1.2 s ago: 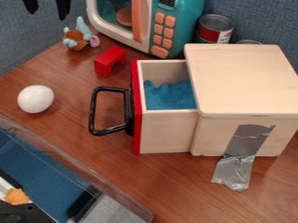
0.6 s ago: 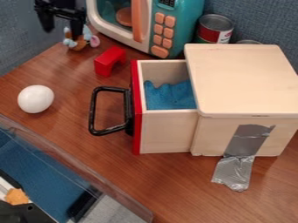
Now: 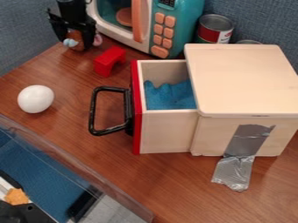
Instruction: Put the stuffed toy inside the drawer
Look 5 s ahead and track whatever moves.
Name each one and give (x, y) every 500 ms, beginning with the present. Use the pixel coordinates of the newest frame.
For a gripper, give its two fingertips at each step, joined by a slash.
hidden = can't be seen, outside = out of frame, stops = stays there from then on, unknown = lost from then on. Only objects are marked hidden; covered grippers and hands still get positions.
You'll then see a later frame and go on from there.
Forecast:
blue and brown stuffed toy: (81, 36) (75, 27) (69, 18) (85, 19) (116, 27) (144, 37) (158, 52) (165, 72) (167, 95) stops
black robot gripper: (62, 40)/(88, 49) (60, 34)/(82, 41) (57, 27)/(76, 33) (74, 29)/(91, 35) (104, 37)/(121, 44) (130, 47)/(148, 55) (144, 64)/(162, 72) (146, 71)/(171, 80) (142, 72)/(176, 81) (104, 69)/(136, 80) (67, 66)/(97, 79)

